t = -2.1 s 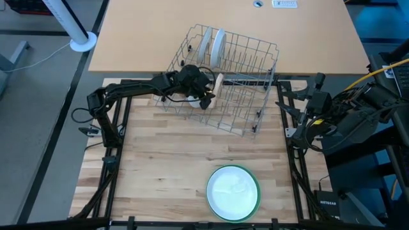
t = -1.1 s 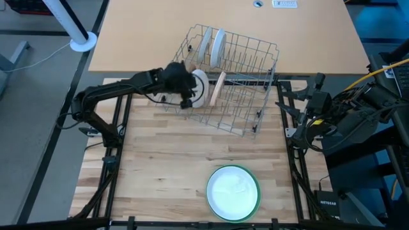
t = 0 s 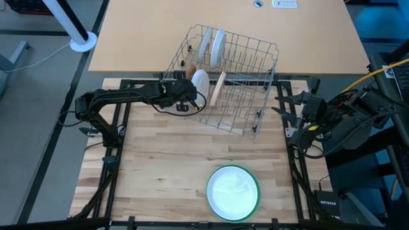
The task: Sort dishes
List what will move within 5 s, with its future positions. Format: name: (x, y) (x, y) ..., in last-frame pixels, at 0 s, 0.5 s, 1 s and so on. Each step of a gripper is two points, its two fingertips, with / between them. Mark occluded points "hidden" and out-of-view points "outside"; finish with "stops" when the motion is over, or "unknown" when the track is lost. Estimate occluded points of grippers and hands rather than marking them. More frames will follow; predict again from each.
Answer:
robot's left gripper: (189, 83)/(189, 89) (195, 84)/(196, 89) (201, 87)/(201, 93) (202, 83)/(202, 89) (205, 72)/(207, 77) (218, 109)/(219, 116) (209, 173)/(206, 178) (209, 191)/(205, 197) (212, 195)/(208, 200) stops
robot's right gripper: (272, 107)/(275, 99) (272, 107)/(275, 99) (272, 107)/(275, 99) (272, 107)/(275, 99) (272, 107)/(275, 99) (272, 107)/(275, 99) (258, 141)/(260, 133) (242, 187)/(244, 182) (243, 184)/(247, 181) (250, 187)/(255, 184) (254, 186)/(259, 184)

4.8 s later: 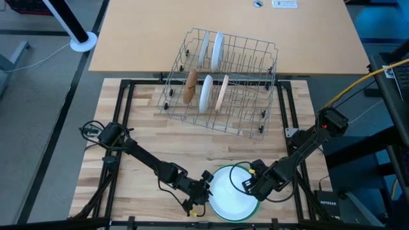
large white plate: (233, 193) (232, 193) (227, 196) (222, 198) (217, 195) (217, 195) (216, 194) (215, 194) (215, 195) (215, 198) (216, 201)
green plate: (233, 194) (232, 194) (228, 196) (222, 197) (217, 194) stops
robot's left gripper: (213, 195)/(209, 200) (213, 194)/(210, 199) (214, 193)/(210, 197) (215, 190)/(211, 195) (216, 186)/(213, 191) (213, 185)/(210, 190) (196, 181)/(192, 185) (196, 183)/(191, 184) (200, 186)/(196, 187) (199, 191)/(197, 191) (197, 195)/(197, 195)
robot's right gripper: (254, 186)/(259, 183) (252, 188)/(257, 186) (245, 196)/(250, 194) (241, 199)/(244, 197) (238, 195)/(240, 194) (236, 190)/(237, 190) (236, 187)/(237, 187) (235, 188)/(236, 187) stops

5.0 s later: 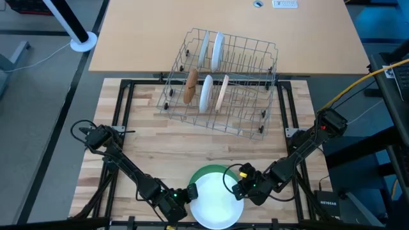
large white plate: (216, 201) (216, 197) (215, 193) (215, 188) (223, 171) (230, 153) (237, 135) (242, 108) (240, 91) stops
robot's left gripper: (197, 195)/(197, 195) (197, 195)/(197, 195) (196, 197)/(196, 197) (197, 198)/(197, 199) (201, 193)/(200, 193) (212, 183)/(212, 183) (228, 155)/(228, 155) (234, 127)/(235, 128) (235, 107)/(235, 108) (234, 104)/(234, 104) (235, 102)/(235, 103)
robot's right gripper: (234, 190)/(236, 189) (234, 192)/(238, 189) (235, 185)/(239, 181) (234, 177)/(238, 173) (237, 164)/(240, 159) (245, 150)/(247, 143) (257, 130)/(259, 124) (268, 112)/(271, 105) (270, 107)/(274, 101) stops

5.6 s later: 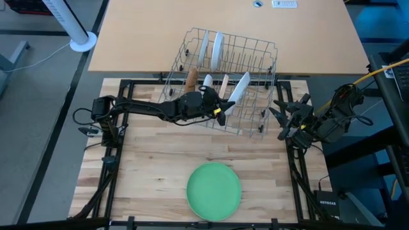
large white plate: (237, 94) (233, 93) (231, 95) (230, 97) (230, 98) (227, 98) stops
robot's left gripper: (235, 101)/(235, 101) (232, 96)/(232, 96) (229, 100)/(230, 100) (228, 99)/(230, 101) (229, 97)/(232, 100) (226, 84)/(229, 87) (227, 76)/(230, 80) (221, 81)/(224, 85) (213, 80)/(216, 84) (221, 87)/(224, 91) (226, 89)/(229, 94)

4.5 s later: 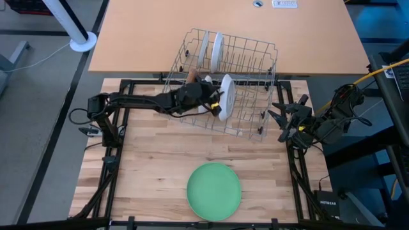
large white plate: (226, 98) (225, 98) (225, 98) (227, 98) (230, 98) (233, 99) (235, 100) stops
robot's left gripper: (221, 87)/(224, 91) (226, 89)/(229, 94) (212, 79)/(216, 83) (219, 87)/(222, 92) (226, 91)/(228, 96) (234, 97)/(236, 102) stops
robot's right gripper: (269, 111)/(272, 104) (268, 112)/(271, 106) (265, 116)/(268, 109) (259, 122)/(263, 115) (257, 124)/(261, 116) (257, 124)/(261, 117) (255, 114)/(260, 110) (248, 104)/(253, 102) (246, 102)/(251, 101) (245, 104)/(250, 102) (240, 104)/(244, 103)

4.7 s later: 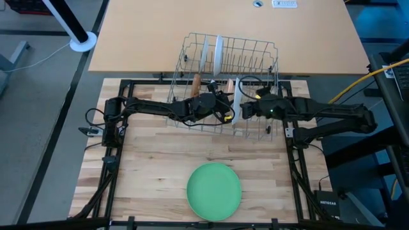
green plate: (214, 191) (214, 191) (214, 191) (214, 191) (214, 191) (214, 191) (216, 191) (219, 188) (221, 182) (225, 176) (244, 166)
robot's left gripper: (234, 95)/(236, 100) (233, 92)/(235, 97) (225, 86)/(227, 91) (219, 93)/(221, 97) (212, 175)/(212, 181) (191, 198)/(189, 203) (190, 195)/(187, 199) (192, 196)/(189, 200) (201, 190)/(197, 193) (208, 196)/(207, 196) (224, 194)/(224, 194)
robot's right gripper: (241, 104)/(245, 103) (242, 105)/(246, 104) (245, 107)/(250, 106) (248, 104)/(254, 101) (246, 119)/(250, 115) (241, 148)/(243, 142) (234, 159)/(236, 153) (234, 159)/(236, 153) (234, 159)/(236, 153) (232, 154)/(234, 147) (246, 131)/(247, 121)

